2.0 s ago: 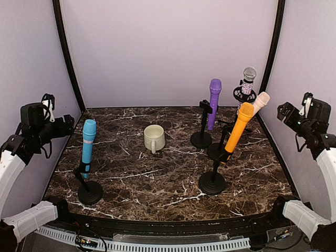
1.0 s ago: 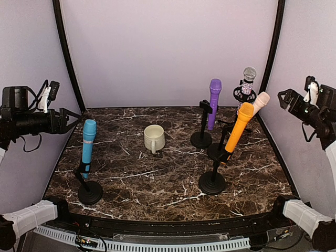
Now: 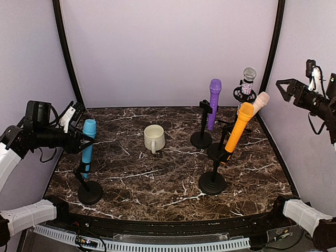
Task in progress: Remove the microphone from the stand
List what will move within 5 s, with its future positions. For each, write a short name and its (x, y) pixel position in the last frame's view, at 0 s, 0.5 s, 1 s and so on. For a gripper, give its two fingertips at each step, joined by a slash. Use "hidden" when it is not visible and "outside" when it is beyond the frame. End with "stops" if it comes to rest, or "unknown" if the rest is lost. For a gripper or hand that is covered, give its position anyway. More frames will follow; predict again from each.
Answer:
blue microphone: (88, 147) (89, 147) (97, 142) (117, 134) (140, 138) (158, 142) (166, 142) stops
black microphone stand: (88, 185) (88, 185) (101, 180) (125, 172) (139, 175) (148, 177) stops
robot's left gripper: (87, 135)/(94, 141) (89, 136)/(95, 141) (95, 135)/(100, 140) (120, 122)/(123, 130) (149, 130)/(152, 139) (158, 130)/(162, 142) (155, 123)/(162, 140) (138, 128)/(145, 142) (139, 131)/(147, 145) (138, 146)/(146, 160) (141, 150)/(148, 164)
robot's right gripper: (277, 83)/(292, 89) (274, 86)/(289, 92) (275, 83)/(290, 88) (279, 75)/(294, 81) (281, 72)/(295, 77) (276, 70)/(287, 78) (272, 56)/(282, 65) (234, 50)/(247, 58) (177, 95)/(200, 96) (164, 124)/(185, 127) (163, 128)/(177, 129)

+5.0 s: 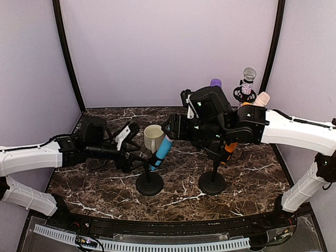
robot's left gripper: (141, 149)/(147, 163) (144, 158)/(150, 172) (148, 161)/(151, 168) (150, 163)/(151, 167) (150, 162)/(151, 167) (150, 163)/(152, 167) (152, 163)/(153, 168) stops
robot's right gripper: (163, 127)/(177, 129) (165, 130)/(176, 130) (163, 130)/(174, 130) (161, 131)/(175, 131) (162, 135)/(173, 136) (162, 135)/(172, 135) (163, 137)/(173, 135) (166, 135)/(176, 135) (167, 134)/(178, 134) (168, 136)/(178, 135) (166, 137)/(176, 134)

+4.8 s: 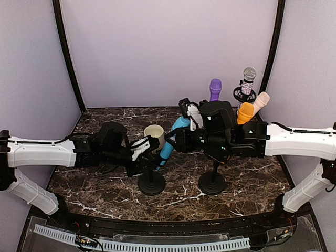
blue microphone: (172, 142) (172, 141) (172, 140) (174, 138) (176, 138) (177, 137) (178, 135) (181, 128) (193, 110) (196, 105) (195, 109)
black microphone stand: (152, 177) (153, 177) (154, 177) (154, 177) (155, 177) (155, 177) (155, 177) (156, 177) (155, 176) (132, 164) (112, 139)
robot's left gripper: (154, 162)/(155, 167) (154, 162)/(156, 167) (155, 162)/(156, 167) (155, 161)/(157, 166) (156, 162)/(158, 167) (156, 162)/(158, 168) (156, 162)/(158, 168) (158, 162)/(159, 167) (157, 162)/(159, 167) (131, 152)/(134, 156) (107, 122)/(111, 123)
robot's right gripper: (166, 137)/(176, 134) (167, 136)/(176, 134) (168, 131)/(178, 132) (170, 130)/(181, 131) (172, 132)/(182, 131) (172, 132)/(182, 130) (172, 125)/(183, 125) (176, 119)/(186, 120) (189, 98)/(200, 100) (195, 91)/(205, 94) (191, 101)/(201, 103)

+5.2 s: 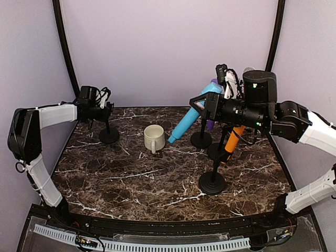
blue microphone: (195, 112) (194, 113) (191, 117) (185, 122) (179, 127) (176, 131) (164, 130) (137, 126) (78, 139) (80, 146) (82, 149)
robot's left gripper: (106, 113)/(110, 114) (103, 108)/(113, 110) (93, 94)/(109, 97) (156, 119)/(162, 132) (176, 128)/(178, 139) (178, 132)/(180, 139) (178, 134)/(179, 139) (138, 124)/(143, 128) (78, 138)/(84, 137) (80, 146)/(85, 145) (81, 148)/(86, 148)
robot's right gripper: (192, 101)/(201, 103) (190, 103)/(200, 104) (188, 108)/(197, 109) (181, 112)/(188, 111) (176, 117)/(181, 115) (172, 122)/(177, 120) (171, 122)/(178, 119) (193, 96)/(204, 95) (211, 86)/(225, 90) (214, 89)/(228, 94) (215, 92)/(229, 97)

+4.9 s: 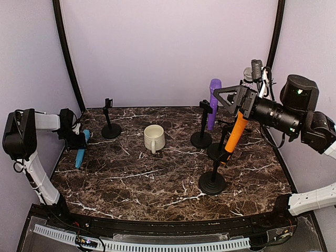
orange microphone: (237, 132) (237, 132) (237, 132) (237, 132) (237, 132) (237, 132) (237, 132) (237, 132) (237, 132) (237, 132) (214, 130)
black microphone stand: (214, 175) (214, 175) (214, 175) (214, 175) (214, 175) (214, 175) (214, 175) (214, 175) (214, 175) (214, 175) (193, 173)
robot's left gripper: (81, 148)/(86, 147) (80, 150)/(87, 149) (77, 150)/(90, 148) (71, 139)/(86, 138) (68, 116)/(85, 116) (125, 110)/(142, 121) (183, 141)/(198, 155) (204, 157)/(216, 170) (214, 159)/(223, 169) (217, 159)/(220, 163) (192, 157)/(196, 161)
robot's right gripper: (215, 92)/(229, 97) (214, 94)/(228, 99) (214, 94)/(228, 100) (216, 94)/(231, 100) (229, 93)/(245, 100) (228, 106)/(246, 110) (234, 105)/(251, 110) (232, 106)/(249, 111) (231, 106)/(247, 110) stops

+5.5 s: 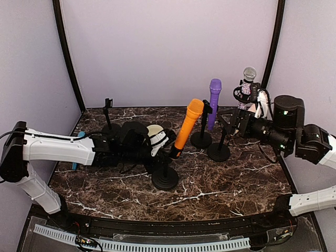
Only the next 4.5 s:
orange microphone: (186, 128) (186, 128) (189, 131) (194, 132) (196, 132) (199, 133) (201, 133) (201, 133) stops
black microphone stand: (167, 171) (170, 172) (172, 173) (174, 173) (175, 173) (176, 173) (177, 173) (178, 173) stops
robot's left gripper: (168, 156)/(171, 161) (170, 155)/(176, 166) (171, 155)/(174, 162) (176, 156)/(178, 161) (176, 156)/(178, 161) (177, 155)/(179, 160) (179, 155)/(181, 160) (180, 156)/(182, 161) stops
robot's right gripper: (219, 113)/(238, 116) (207, 120)/(226, 123) (191, 113)/(210, 116) (179, 111)/(197, 113) (187, 114)/(199, 115) (192, 114)/(202, 115) (194, 115)/(203, 115) (195, 115)/(204, 115) (201, 113)/(211, 115) (199, 114)/(209, 115)

